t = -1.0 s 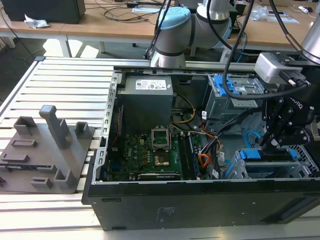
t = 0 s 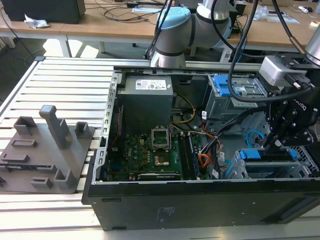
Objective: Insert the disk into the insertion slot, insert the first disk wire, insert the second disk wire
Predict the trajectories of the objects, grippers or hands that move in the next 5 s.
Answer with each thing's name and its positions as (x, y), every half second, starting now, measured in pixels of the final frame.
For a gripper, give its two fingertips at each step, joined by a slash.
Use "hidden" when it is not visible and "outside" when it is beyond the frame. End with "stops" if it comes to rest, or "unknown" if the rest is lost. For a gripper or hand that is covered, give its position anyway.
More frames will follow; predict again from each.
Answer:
gripper: (272, 143)/(273, 146) (271, 144)/(273, 146) (271, 144)/(273, 147) (271, 145)/(272, 148) (271, 146)/(272, 148) (271, 142)/(275, 148) (277, 134)/(281, 139) (282, 125)/(287, 131) (285, 117)/(289, 122) (289, 114)/(290, 115) (291, 113)/(291, 113)

